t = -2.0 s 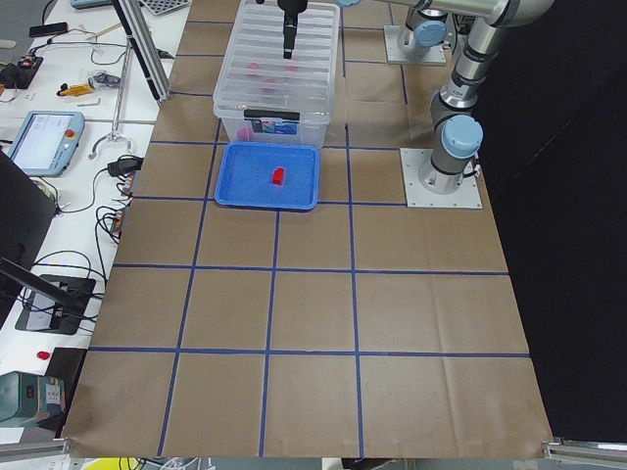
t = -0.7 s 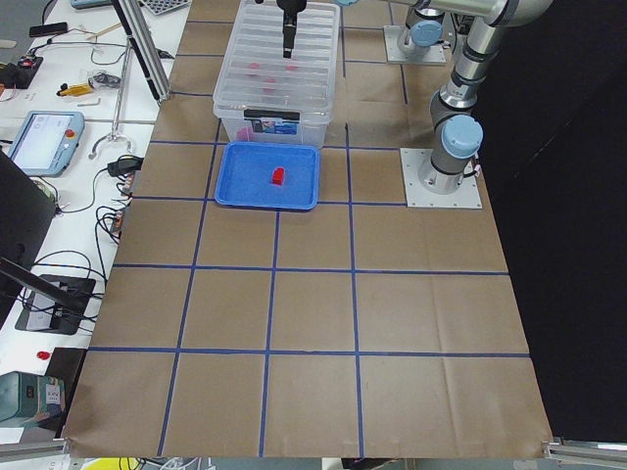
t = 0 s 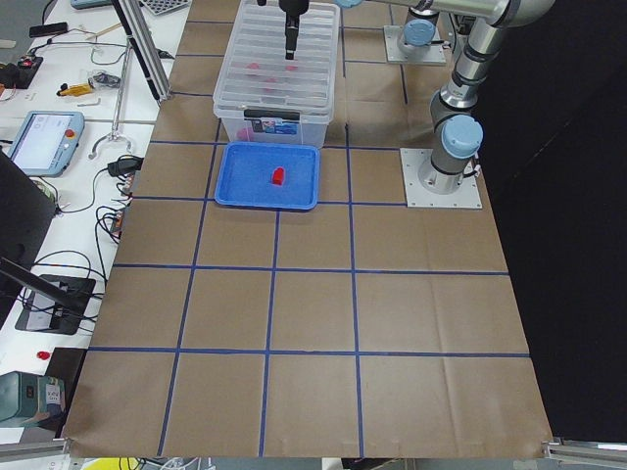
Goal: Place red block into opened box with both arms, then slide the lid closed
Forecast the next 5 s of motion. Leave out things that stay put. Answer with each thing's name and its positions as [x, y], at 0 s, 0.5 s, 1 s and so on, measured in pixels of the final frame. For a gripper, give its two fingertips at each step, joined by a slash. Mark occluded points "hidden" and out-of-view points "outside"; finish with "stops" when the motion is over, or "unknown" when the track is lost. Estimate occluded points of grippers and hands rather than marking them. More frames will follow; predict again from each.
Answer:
clear ribbed plastic lid: [280, 55] [280, 55] [280, 54] [280, 52] [281, 48] [282, 43] [282, 39] [283, 36] [283, 33] [284, 28] [284, 25]
robot's left gripper: [289, 62]/[290, 42] [289, 61]/[289, 42] [289, 62]/[290, 42] [289, 61]/[290, 42] [289, 61]/[289, 41] [288, 60]/[290, 41] [287, 62]/[291, 43] [289, 65]/[300, 48] [286, 75]/[309, 63] [279, 88]/[307, 79] [273, 104]/[303, 99]
robot's right gripper: outside [304, 7]/outside [303, 12]/[304, 0] [301, 12]/outside [300, 8]/outside [301, 3]/outside [301, 0]/outside outside outside outside outside

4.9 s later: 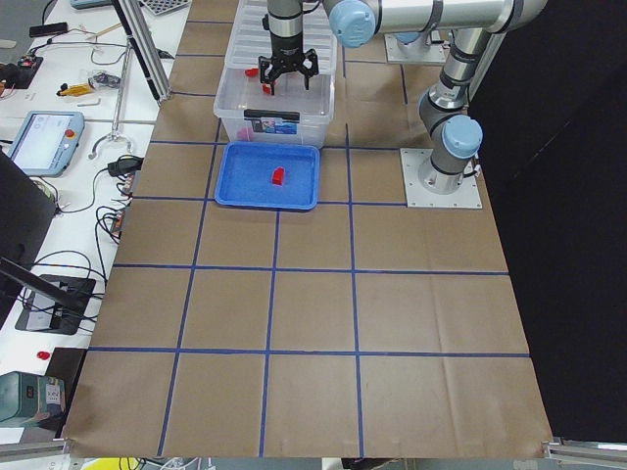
red block: [278, 176] [278, 176] [278, 176] [278, 176] [278, 176] [276, 172] [275, 167] [275, 154] [282, 123] [285, 100] [287, 88]
robot's left gripper: [274, 98]/[305, 93] [271, 120]/[301, 117] [273, 142]/[301, 141] [269, 160]/[296, 159] [266, 172]/[291, 172] [268, 178]/[290, 178] [271, 178]/[283, 178] [271, 160]/[281, 161] [278, 127]/[289, 127] [283, 97]/[293, 96] [282, 97]/[291, 95]

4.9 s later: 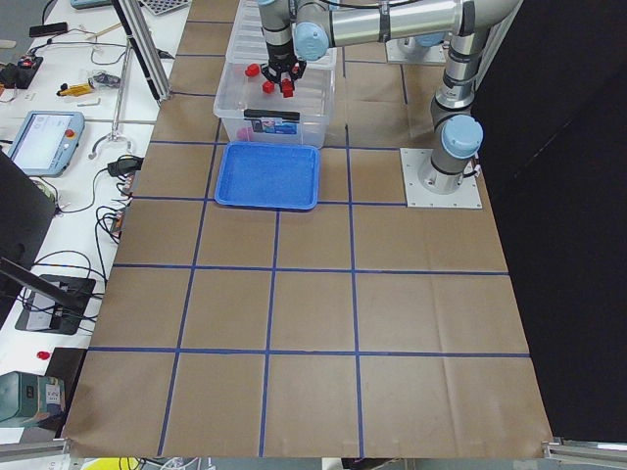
robot's left gripper: [282, 95]/[292, 93] [281, 103]/[290, 102] [282, 116]/[291, 115] [283, 127]/[292, 126] [275, 126]/[293, 124] [268, 104]/[293, 100] [275, 70]/[301, 63] [281, 56]/[302, 44] [287, 55]/[293, 38] stops

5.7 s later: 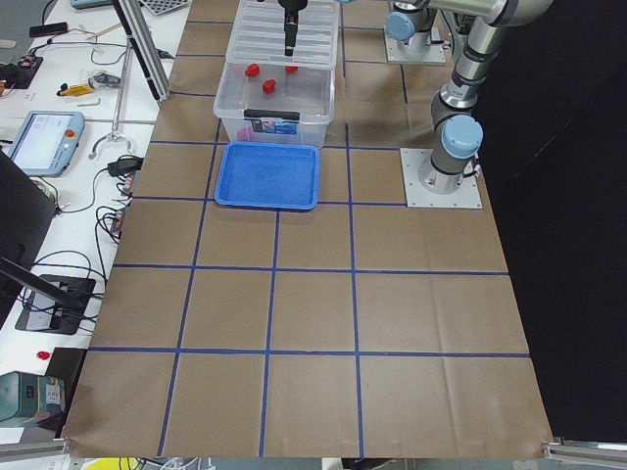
clear ribbed plastic lid: [285, 23] [284, 26] [284, 29] [283, 31] [282, 33] [282, 36] [282, 39] [282, 42] [281, 44] [281, 47] [281, 49]
robot's right gripper: outside outside outside outside outside outside outside outside [309, 1]/outside [309, 4]/outside [310, 8]/outside

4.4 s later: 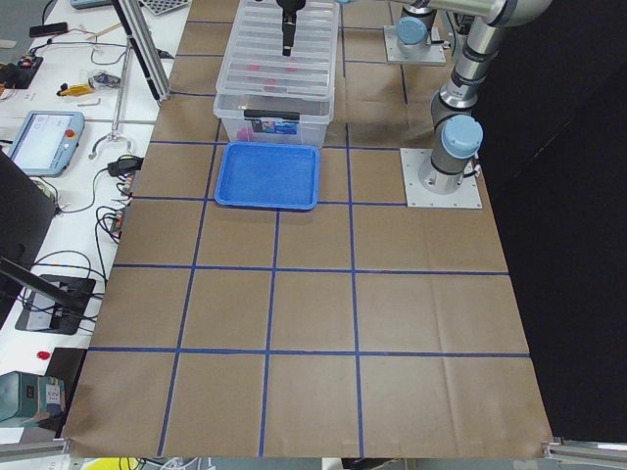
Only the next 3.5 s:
robot's right gripper: [309, 3]/outside [310, 7]/outside [310, 9]/outside [309, 11]/[306, 1] [304, 0]/outside outside outside outside

